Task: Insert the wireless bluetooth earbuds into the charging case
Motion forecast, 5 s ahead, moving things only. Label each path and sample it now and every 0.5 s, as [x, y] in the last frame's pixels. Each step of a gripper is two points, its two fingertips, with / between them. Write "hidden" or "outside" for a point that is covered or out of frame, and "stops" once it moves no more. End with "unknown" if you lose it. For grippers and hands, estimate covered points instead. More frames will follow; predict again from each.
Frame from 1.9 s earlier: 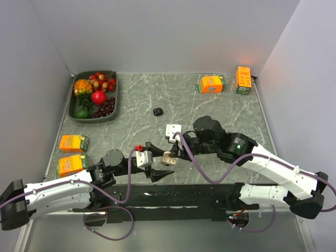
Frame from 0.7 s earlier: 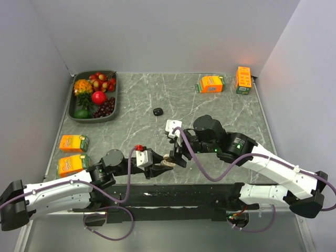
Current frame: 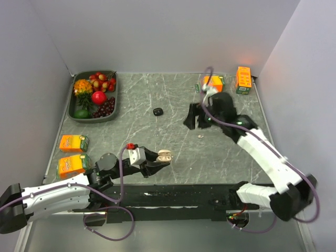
beige charging case: [164, 156] [161, 155] [158, 154] [155, 153] [154, 153] [154, 153] [151, 149] [147, 144] [149, 145] [154, 149] [157, 154]
beige earbud: [201, 137] hidden hidden hidden hidden hidden hidden [177, 144] [175, 151] [172, 158] [169, 163]
robot's left gripper: [168, 157]/[170, 162] [160, 151]/[162, 156] [159, 152]/[161, 157] [159, 154]/[162, 159] [159, 154]/[162, 159] [159, 154]/[162, 159] [154, 149]/[157, 154] [148, 142]/[152, 147] [154, 144]/[157, 148] [159, 148]/[162, 154] [161, 154]/[163, 160]
robot's right gripper: [184, 123]/[196, 120] [196, 137]/[203, 137] [196, 133]/[203, 132] [196, 136]/[202, 135] [196, 136]/[201, 136] [197, 136]/[198, 136] [178, 121]/[179, 121] [178, 138]/[177, 137] [184, 154]/[183, 153] [173, 156]/[172, 154] [173, 166]/[172, 164]

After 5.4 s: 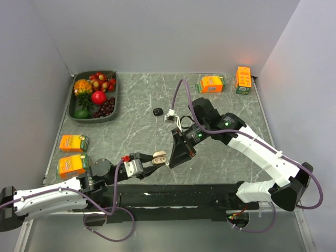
robot's right gripper: [169, 166]/[169, 165] [167, 166]/[167, 165] [166, 164]/[166, 163] [166, 163]/[166, 162] [166, 163]/[166, 162] [166, 163]/[167, 162] [167, 161]/[167, 160] [167, 161]/[167, 159] stops

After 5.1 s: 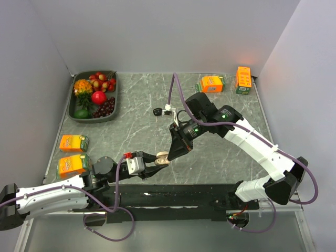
beige charging case: [162, 158] [162, 159] [162, 158] [162, 159] [161, 158] [160, 153] [161, 151] [161, 151] [160, 151] [159, 151] [145, 143]
beige earbud: [167, 161] [167, 161] [166, 162] [167, 178] [169, 194] stops
robot's left gripper: [167, 158]/[168, 164] [167, 159]/[168, 165] [166, 158]/[168, 164] [166, 157]/[168, 163] [166, 156]/[168, 162] [164, 150]/[167, 154] [165, 150]/[168, 154] [164, 150]/[167, 154] [165, 154]/[168, 158] [167, 156]/[169, 161] [146, 142]/[151, 144]
robot's right gripper: [168, 158]/[168, 157] [168, 159]/[168, 157] [168, 159]/[168, 156] [169, 155]/[170, 152] [173, 144]/[175, 141] [175, 149]/[179, 146] [167, 155]/[169, 152] [164, 154]/[166, 152] [164, 148]/[165, 147] [166, 136]/[171, 133] [175, 168]/[183, 162]

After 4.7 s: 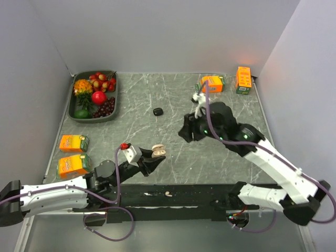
beige charging case: [159, 151] [138, 140] [128, 141] [128, 141] [129, 141] [129, 142] [130, 142] [130, 142] [130, 141] [141, 138] [148, 137]
beige earbud: [168, 194] [168, 194] [168, 194] [168, 194] [168, 194] [168, 194] [169, 194] [167, 190] hidden hidden [165, 133]
robot's left gripper: [162, 152]/[165, 156] [142, 141]/[146, 143] [134, 141]/[137, 143] [134, 142]/[138, 144] [134, 143]/[138, 144] [134, 143]/[138, 145] [135, 143]/[139, 145] [135, 143]/[139, 145] [135, 141]/[139, 143] [149, 140]/[152, 144] [157, 136]/[159, 141]
robot's right gripper: [178, 134]/[186, 129] [173, 178]/[181, 172] [163, 189]/[170, 184] [161, 193]/[167, 188] [162, 195]/[168, 190] [163, 195]/[168, 191] [165, 193]/[167, 192] [164, 185]/[166, 184] [170, 143]/[171, 143] [169, 130]/[169, 129] [165, 129]/[165, 128]

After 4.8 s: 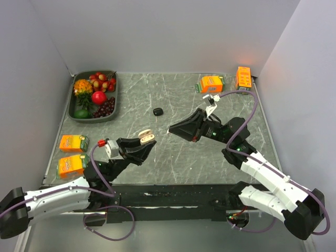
beige charging case: [146, 137] [151, 138] [155, 140] stops
beige earbud: [168, 132] [161, 135] [154, 139] stops
robot's left gripper: [152, 136]/[155, 140] [160, 139]/[162, 144] stops
robot's right gripper: [169, 128]/[169, 127] [159, 131]/[159, 130] [154, 136]/[154, 134] [151, 138]/[151, 136] [150, 136]/[150, 134] [151, 135]/[151, 134] [152, 138]/[152, 136] stops

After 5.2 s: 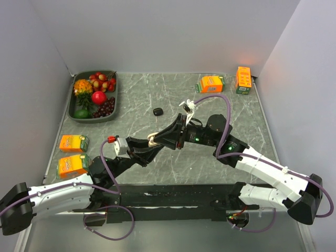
beige charging case: [154, 139] [153, 139] [149, 138] [143, 140] [140, 143] [141, 145] [143, 147] [145, 148] [148, 149] stops
beige earbud: [152, 140] [150, 140] [146, 139] [140, 142] [137, 143] [138, 145] [140, 147] [142, 148] [145, 149] stops
beige earbud: hidden hidden hidden hidden hidden hidden hidden hidden hidden [258, 157] [245, 152]
robot's left gripper: [161, 140]/[163, 144] [160, 140]/[162, 144] [155, 138]/[158, 143] [149, 139]/[152, 144] [146, 142]/[148, 147] [148, 144]/[150, 149] [150, 147]/[152, 152] [152, 148]/[155, 153] [154, 149]/[156, 154] stops
robot's right gripper: [153, 139]/[154, 136] [161, 139]/[164, 133] [178, 121]/[179, 121] [213, 132]/[222, 136] [244, 140]/[251, 149] [255, 153]/[262, 162] [261, 151]/[270, 161] [260, 146]/[268, 154] [257, 151]/[265, 160] [257, 153]/[262, 158] [248, 149]/[248, 149]

